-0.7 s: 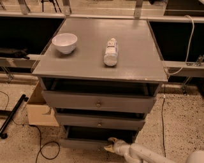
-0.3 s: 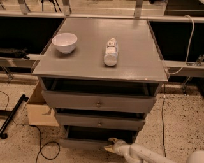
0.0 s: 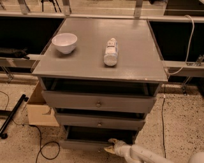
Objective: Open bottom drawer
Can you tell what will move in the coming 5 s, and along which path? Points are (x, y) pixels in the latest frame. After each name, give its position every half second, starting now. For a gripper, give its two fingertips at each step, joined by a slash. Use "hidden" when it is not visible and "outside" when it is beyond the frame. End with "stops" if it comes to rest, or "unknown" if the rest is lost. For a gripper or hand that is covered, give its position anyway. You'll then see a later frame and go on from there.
gray wooden drawer: (98, 136) (98, 137) (98, 137) (98, 138) (98, 139) (98, 140) (98, 141) (97, 142) (97, 143) stops
white robot gripper with yellow fingers: (108, 141)/(104, 148) (108, 141)/(104, 149) (108, 142)/(104, 150) (108, 142)/(104, 150) (108, 143)/(104, 151) (108, 145)/(104, 153) (108, 145)/(104, 154) (108, 147)/(104, 155) (108, 148)/(104, 156) stops

